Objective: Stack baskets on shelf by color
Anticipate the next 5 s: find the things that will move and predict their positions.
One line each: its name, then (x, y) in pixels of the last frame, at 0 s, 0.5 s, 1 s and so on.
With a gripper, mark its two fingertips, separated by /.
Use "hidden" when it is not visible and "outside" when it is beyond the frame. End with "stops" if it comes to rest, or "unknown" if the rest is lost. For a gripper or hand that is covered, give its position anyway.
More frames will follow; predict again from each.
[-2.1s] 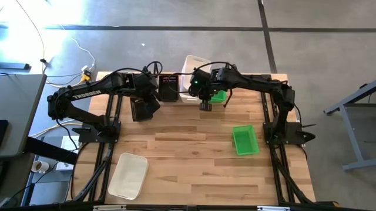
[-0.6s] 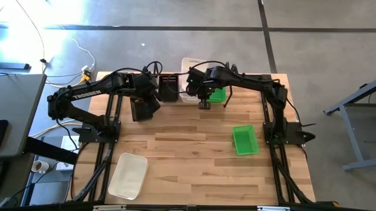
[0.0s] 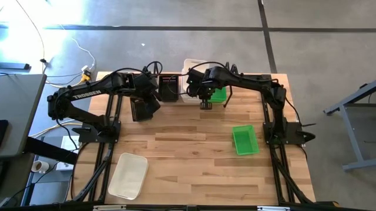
robot's left gripper: (153, 96)/(155, 99) (153, 96)/(155, 99) (153, 96)/(155, 99) (153, 95)/(155, 99) (149, 98)/(151, 102) (145, 108)/(147, 113) (137, 125)/(137, 129) (139, 125)/(139, 130) (142, 120)/(143, 126) (144, 117)/(145, 123) (148, 117)/(149, 122)
robot's right gripper: (201, 97)/(201, 97) (201, 95)/(201, 95) (201, 95)/(201, 91) (198, 91)/(198, 87) (196, 93)/(197, 90) (200, 97)/(202, 94) (196, 110)/(198, 106) (196, 120)/(197, 116) (196, 117)/(197, 113) (197, 105)/(198, 101) (203, 89)/(205, 85)

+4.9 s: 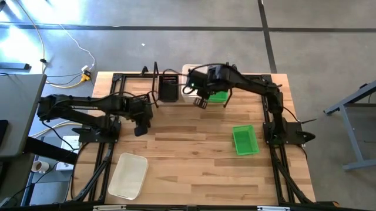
black plastic basket: (142, 108) (142, 108) (142, 108) (141, 105) (138, 98) (136, 90) (142, 80) (153, 66) (164, 65) (168, 79) (169, 85)
robot's left gripper: (146, 118)/(147, 123) (147, 116)/(149, 121) (146, 117)/(147, 122) (147, 120)/(147, 120) (145, 122)/(145, 122) (144, 110)/(144, 110) (143, 83)/(143, 83) (156, 69)/(156, 69) (168, 82)/(168, 82) (170, 91)/(170, 91) (170, 96)/(170, 96)
robot's right gripper: (201, 91)/(203, 88) (206, 85)/(207, 82) (206, 86)/(207, 82) (208, 85)/(210, 82) (207, 89)/(209, 86) (205, 93)/(208, 90) (205, 93)/(208, 90) (207, 87)/(210, 84) (209, 81)/(212, 78) (210, 80)/(213, 77) (212, 75)/(215, 73)

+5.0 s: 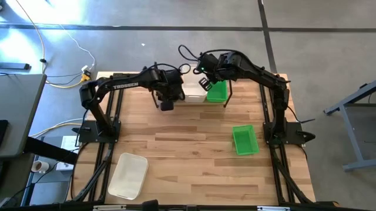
robot's left gripper: (170, 96)/(170, 96) (170, 98)/(170, 98) (170, 96)/(170, 98) (168, 95)/(168, 100) (168, 88)/(169, 93) (169, 87)/(170, 92) (169, 90)/(170, 95) stops

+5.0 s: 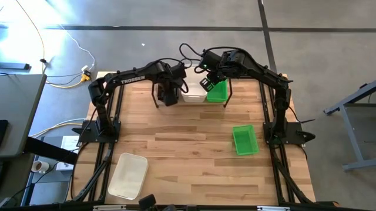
green plastic basket: (246, 140) (246, 140) (246, 140) (246, 140) (246, 140) (246, 140) (246, 140) (245, 140) (237, 138) (219, 128) (214, 84)
robot's left gripper: (168, 91)/(170, 95) (169, 93)/(170, 97) (166, 91)/(167, 96) (158, 96)/(160, 100) (157, 104)/(159, 109) (158, 111)/(160, 116) (158, 118)/(159, 123) stops
robot's right gripper: (212, 77)/(215, 75) (211, 80)/(214, 77) (206, 97)/(208, 94) (222, 117)/(224, 114) (241, 139)/(243, 136) (248, 154)/(249, 148) (246, 158)/(247, 152) (246, 157)/(246, 155) (236, 156)/(236, 156) (218, 138)/(218, 138) (214, 101)/(214, 101)

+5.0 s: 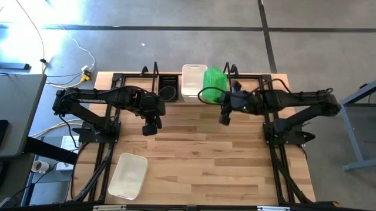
green plastic basket: (214, 84) (218, 70) (216, 81) (215, 83) (216, 84) (216, 83) (217, 83) (217, 85) stops
robot's left gripper: (159, 116)/(159, 121) (158, 112)/(159, 117) (158, 107)/(160, 112) stops
robot's right gripper: (214, 101)/(214, 101) (218, 86)/(218, 86) (218, 93)/(218, 93) (217, 96)/(217, 96) (220, 96)/(220, 96) (217, 93)/(217, 93) (219, 96)/(219, 96) (220, 97)/(220, 97) (221, 95)/(221, 95) (220, 97)/(220, 93) (220, 99)/(220, 96)

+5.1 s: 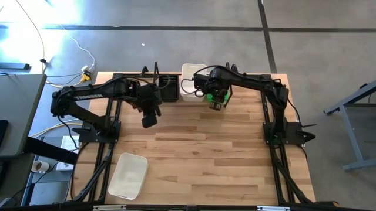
white plastic basket: (128, 176) (128, 176) (128, 176) (128, 176) (128, 176) (128, 176) (128, 176) (130, 174) (142, 162) (156, 128) (167, 94)
robot's left gripper: (155, 110)/(156, 115) (145, 126)/(146, 131) (129, 152)/(129, 158) (121, 172)/(118, 180) (126, 190)/(124, 198) (127, 197)/(125, 204) (130, 194)/(128, 201) (130, 197)/(130, 198) (144, 186)/(144, 186) (161, 151)/(161, 151) (172, 115)/(172, 115)
robot's right gripper: (221, 98)/(222, 95) (221, 97)/(223, 94) (219, 109)/(221, 106) (220, 117)/(221, 114) (226, 114)/(227, 110) (227, 113)/(229, 109) (227, 113)/(229, 109) (227, 113)/(229, 110) (227, 114)/(229, 110) (227, 112)/(229, 109) (227, 109)/(229, 106)

